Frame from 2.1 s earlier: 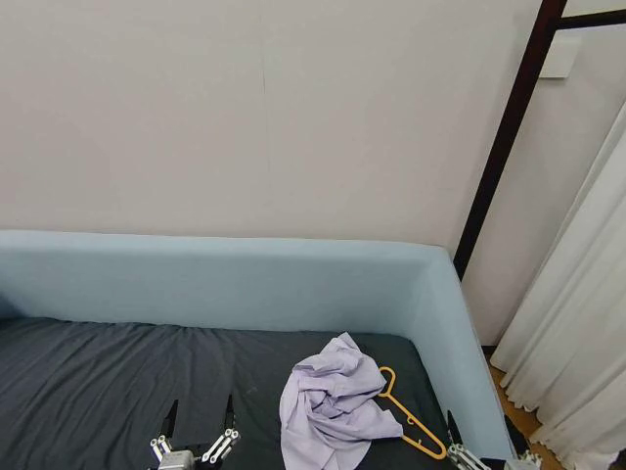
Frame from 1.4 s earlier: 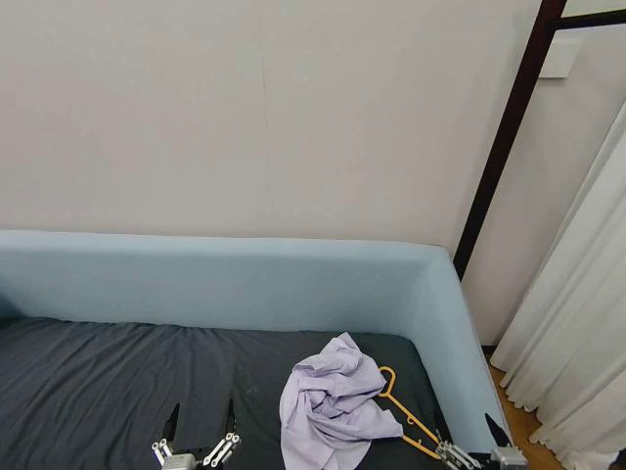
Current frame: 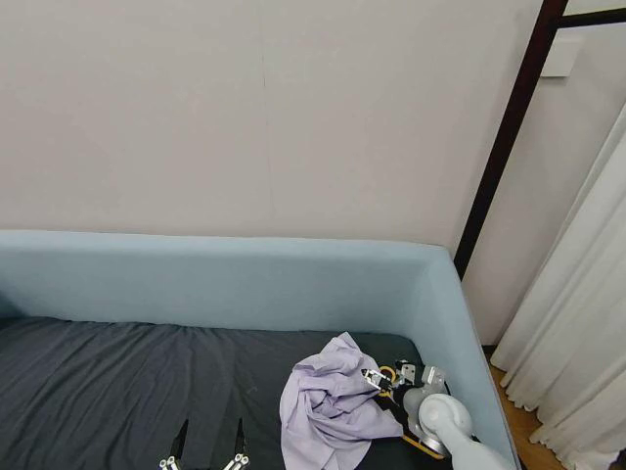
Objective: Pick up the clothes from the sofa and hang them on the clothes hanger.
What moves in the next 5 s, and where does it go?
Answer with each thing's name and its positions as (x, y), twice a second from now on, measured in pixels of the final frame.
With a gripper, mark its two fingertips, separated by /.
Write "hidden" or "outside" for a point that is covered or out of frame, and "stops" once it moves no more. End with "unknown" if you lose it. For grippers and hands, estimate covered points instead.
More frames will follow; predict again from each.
lavender shirt: (333, 404) (333, 404) (333, 404) (333, 405) (339, 397) (374, 346) (415, 290) (347, 295) (269, 296) (188, 306) (251, 391)
robot's left gripper: (189, 425)/(239, 423) (187, 426)/(236, 422) (183, 422)/(233, 418) (187, 421)/(237, 417) (190, 418)/(239, 414) (191, 415)/(240, 411) (193, 415)/(242, 411) (189, 414)/(238, 410) (183, 418)/(233, 413) (183, 424)/(232, 417) (186, 430)/(236, 425)
robot's right gripper: (390, 387)/(365, 372) (381, 393)/(359, 379) (370, 390)/(361, 384) (369, 387)/(369, 387) (371, 340)/(371, 340) (411, 225)/(411, 225) (459, 144)/(459, 144) (386, 169)/(385, 169) (233, 113)/(233, 112) (248, 163)/(248, 163) (324, 327)/(324, 327)

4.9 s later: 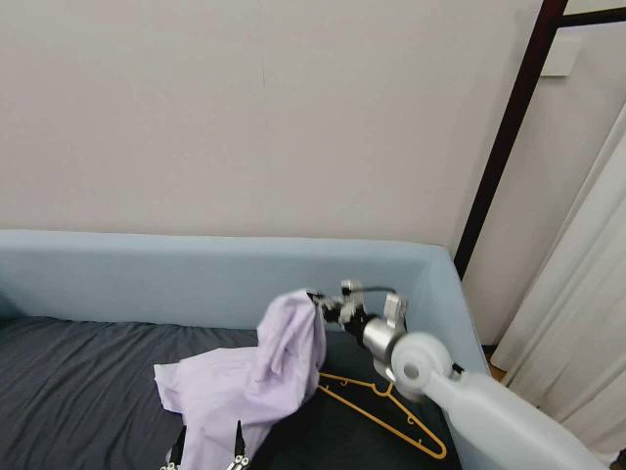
lavender shirt: (246, 388) (272, 405) (298, 412) (300, 413) (300, 413) (300, 413) (300, 413) (300, 413) (300, 413) (299, 411) (291, 387)
robot's left gripper: (188, 431)/(237, 425) (191, 427)/(240, 422) (192, 426)/(241, 421) (191, 425)/(239, 421) (192, 427)/(240, 423) (192, 432)/(240, 427) (190, 432)/(237, 426) (187, 430)/(234, 423) (186, 428)/(234, 421) (186, 426)/(233, 419) (169, 415)/(216, 408)
robot's right gripper: (310, 293)/(310, 293) (370, 375)/(370, 375) (417, 425)/(417, 425) (439, 422)/(425, 426) (423, 376)/(392, 379) (369, 356)/(340, 363) (354, 356)/(329, 371) (358, 358)/(339, 369) (352, 369)/(346, 373) (347, 359)/(347, 359) (337, 286)/(337, 286)

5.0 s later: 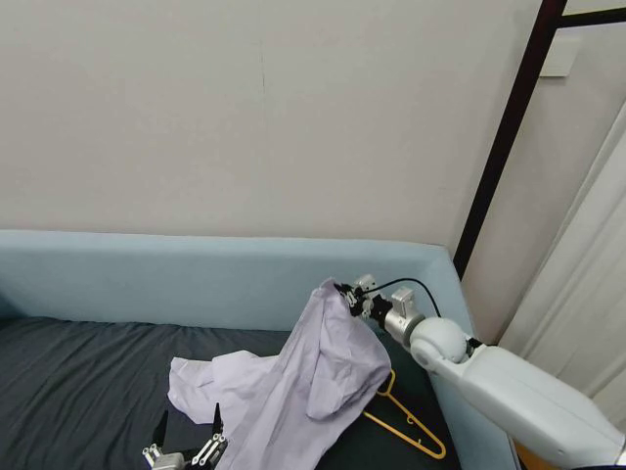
lavender shirt: (291, 387) (268, 352) (278, 386) (286, 396) (280, 394) stops
robot's left gripper: (169, 415)/(216, 408) (161, 414)/(208, 404) (128, 389)/(175, 377) (160, 331)/(200, 336) (208, 319)/(234, 342) (256, 334)/(264, 366) (267, 321)/(270, 353) (289, 331)/(288, 364) (298, 344)/(294, 376) (303, 359)/(300, 378) (302, 374)/(302, 375)
robot's right gripper: (337, 286)/(337, 286) (291, 234)/(291, 234) (316, 307)/(316, 307) (314, 310)/(314, 310) (294, 306)/(294, 306) (295, 309)/(295, 309) (296, 313)/(296, 313) (303, 314)/(303, 315) (299, 312)/(299, 312) stops

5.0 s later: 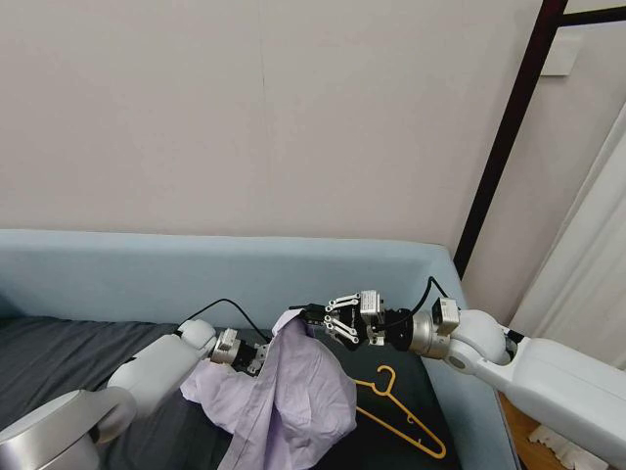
lavender shirt: (280, 399) (288, 375) (299, 343) (297, 319) (285, 305) (281, 315) (276, 367) (275, 385) (278, 386) (282, 386) (285, 387)
robot's left gripper: (302, 374)/(302, 375) (293, 324)/(293, 324) (268, 241)/(268, 241) (213, 197)/(213, 197) (175, 180)/(176, 180) (188, 214)/(188, 214) (201, 282)/(201, 282) (217, 300)/(217, 300) (224, 297)/(224, 297) (224, 295)/(224, 295) (228, 299)/(228, 299)
robot's right gripper: (296, 311)/(296, 311) (319, 285)/(319, 285) (360, 227)/(360, 227) (366, 182)/(366, 182) (353, 162)/(353, 162) (364, 181)/(364, 181) (328, 260)/(328, 260) (326, 280)/(326, 280) (364, 299)/(355, 304) (409, 311)/(386, 324) (417, 372)/(390, 384)

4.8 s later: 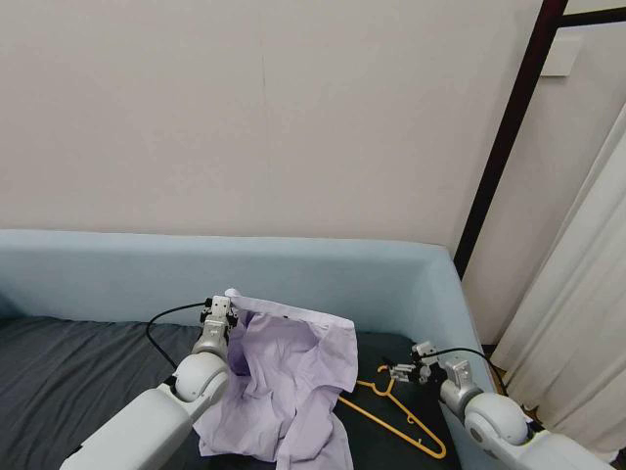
orange clothes hanger: (379, 410) (379, 410) (379, 410) (379, 410) (385, 396) (391, 383) (412, 343) (398, 344) (369, 358) (344, 363) (330, 353)
robot's left gripper: (225, 298)/(225, 298) (233, 301)/(233, 301) (237, 303)/(237, 303) (237, 306)/(238, 306) (239, 305)/(239, 306) (238, 307)/(238, 307) (239, 305)/(239, 305) (240, 301)/(240, 301) (245, 293)/(245, 293) (259, 304)/(259, 304) (257, 305)/(257, 305)
robot's right gripper: (413, 344)/(386, 356) (415, 383)/(389, 395) (403, 395)/(381, 408) (407, 402)/(394, 408) (402, 408)/(401, 409) (409, 389)/(407, 390) (436, 343)/(434, 343) (434, 346)/(432, 347) (407, 362)/(406, 363) (377, 366)/(375, 367) (367, 357)/(366, 358)

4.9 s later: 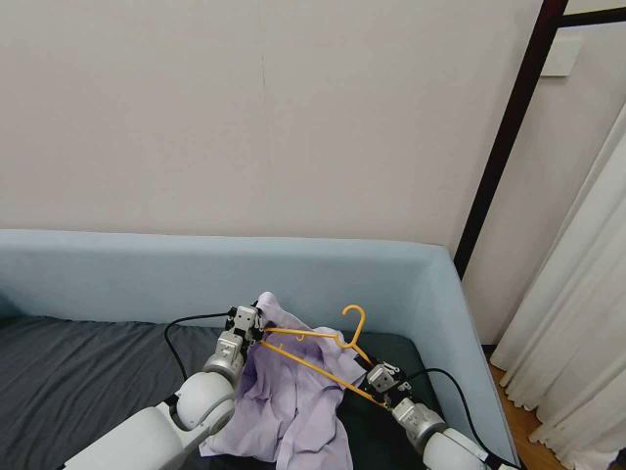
lavender shirt: (285, 393) (285, 391) (287, 389) (290, 384) (293, 380) (293, 374) stops
orange clothes hanger: (331, 355) (330, 342) (332, 330) (337, 321) (342, 311) (346, 302) (351, 296) (349, 296) stops
robot's left gripper: (258, 304)/(258, 304) (262, 309)/(262, 309) (283, 307)/(283, 307) (318, 307)/(319, 307) (347, 325)/(347, 325) (308, 342)/(324, 352) (295, 326)/(329, 352) (284, 252)/(312, 281) (306, 253)/(318, 283) (315, 246)/(320, 276) (311, 263)/(312, 293)
robot's right gripper: (367, 358)/(366, 360) (370, 344)/(368, 345) (363, 338)/(362, 339) (367, 329)/(365, 330) (370, 313)/(368, 315) (371, 297)/(370, 298) (384, 293)/(382, 294) (379, 293)/(377, 294) (376, 291)/(374, 292) stops

